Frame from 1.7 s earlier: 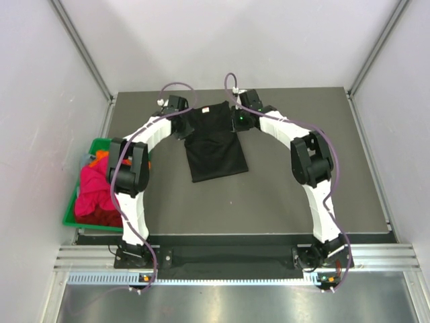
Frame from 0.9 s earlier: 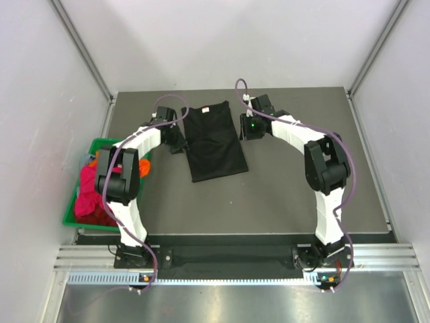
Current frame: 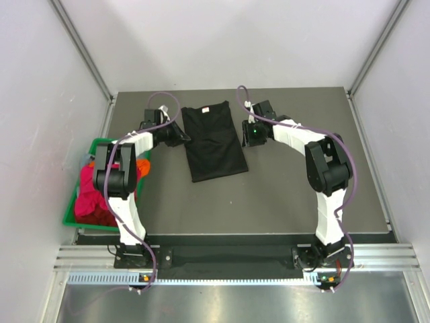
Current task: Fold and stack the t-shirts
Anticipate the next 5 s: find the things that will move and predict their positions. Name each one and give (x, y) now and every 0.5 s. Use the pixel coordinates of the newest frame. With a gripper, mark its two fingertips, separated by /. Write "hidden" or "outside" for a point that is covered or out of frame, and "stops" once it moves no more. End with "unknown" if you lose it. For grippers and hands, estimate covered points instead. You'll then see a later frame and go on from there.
black t-shirt: (214, 143) (214, 143) (214, 143) (215, 144) (217, 150) (220, 157) (222, 159) (225, 162) stops
robot's left gripper: (188, 140)/(189, 139) (179, 140)/(184, 137) (185, 166)/(191, 163) (184, 175)/(191, 171) (185, 180)/(191, 178) (186, 190)/(192, 187) (191, 192)/(192, 192) (194, 198)/(198, 196) (192, 196)/(195, 195) (194, 197)/(194, 197) (190, 197)/(192, 196)
robot's right gripper: (244, 146)/(249, 145) (248, 155)/(255, 154) (245, 162)/(252, 162) (246, 167)/(247, 167) (246, 182)/(246, 182) (244, 193)/(244, 193) (247, 194)/(247, 194) (253, 199)/(255, 199) (250, 195)/(255, 195) (253, 198)/(253, 198) (253, 198)/(254, 198)

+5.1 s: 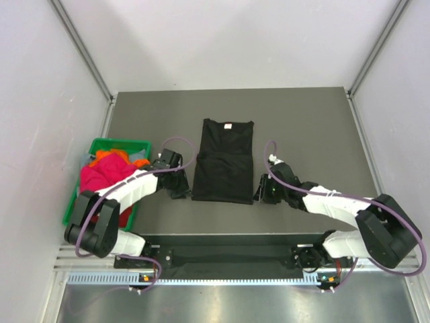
black t-shirt: (225, 162) (225, 162) (225, 162) (225, 163) (227, 165) (229, 164) (230, 164) (230, 160) (228, 151) (229, 149) (228, 147)
robot's left gripper: (187, 197)/(192, 195) (191, 200)/(197, 196) (191, 202)/(197, 198) (193, 198)/(194, 198) (193, 196)/(193, 196) (196, 197)/(196, 197) (200, 175)/(200, 175) (202, 145)/(202, 145) (205, 123)/(205, 123) (208, 124)/(208, 124) (197, 123)/(205, 120)
robot's right gripper: (254, 198)/(257, 198) (253, 196)/(260, 199) (250, 200)/(256, 204) (250, 200)/(252, 202) (257, 203)/(257, 203) (260, 209)/(260, 209) (265, 188)/(265, 188) (264, 157)/(264, 157) (258, 139)/(258, 139) (260, 135)/(260, 135) (256, 126)/(263, 127)

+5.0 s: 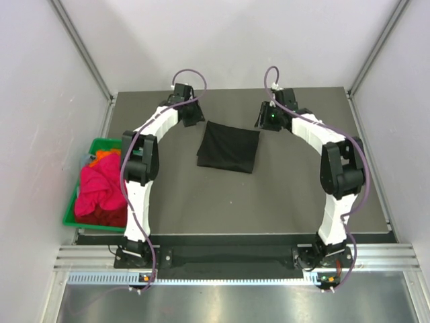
robot's left gripper: (196, 124)/(204, 120) (199, 146)/(206, 144) (198, 152)/(200, 152) (204, 125)/(209, 123) (210, 128)/(215, 126) (207, 119)/(214, 117) (197, 137)/(204, 136) (202, 157)/(207, 156) (200, 141)/(206, 139) (200, 140)/(206, 138) (202, 159)/(208, 158)
robot's right gripper: (256, 127)/(263, 128) (253, 156)/(262, 157) (254, 165)/(256, 166) (254, 150)/(262, 152) (254, 141)/(259, 143) (255, 139)/(263, 142) (252, 155)/(262, 158) (253, 169)/(254, 170) (255, 167)/(261, 169) (255, 156)/(263, 158) (251, 153)/(255, 154)

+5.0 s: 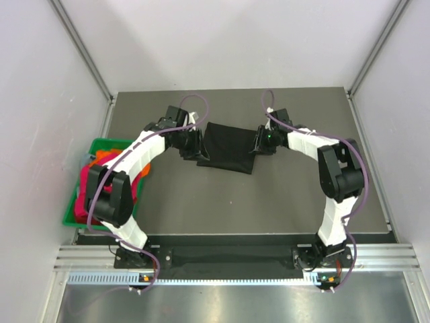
black t-shirt: (228, 147) (228, 147) (231, 147) (251, 143) (278, 136) (294, 131) (311, 126) (318, 123) stops
robot's right gripper: (251, 152)/(256, 153) (250, 153)/(256, 155) (255, 153)/(255, 153) (277, 144)/(277, 144) (305, 134)/(305, 134) (320, 132)/(320, 132) (336, 123)/(336, 123) (340, 120)/(344, 121) (328, 106)/(336, 108) (293, 128)/(293, 128) (290, 129)/(290, 129)

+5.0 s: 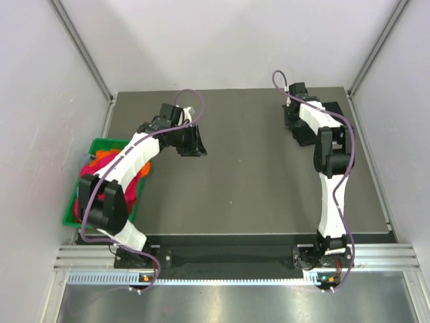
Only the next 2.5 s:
black t-shirt: (318, 123) (322, 123) (328, 122) stops
robot's left gripper: (201, 155)/(207, 153) (200, 155)/(206, 153) (200, 155)/(206, 153) (200, 154)/(205, 153) (194, 130)/(203, 129) (181, 131)/(201, 130)
robot's right gripper: (289, 130)/(289, 130) (299, 126)/(299, 126) (306, 123)/(306, 123) (301, 131)/(301, 131) (283, 124)/(297, 125) (287, 150)/(307, 153)

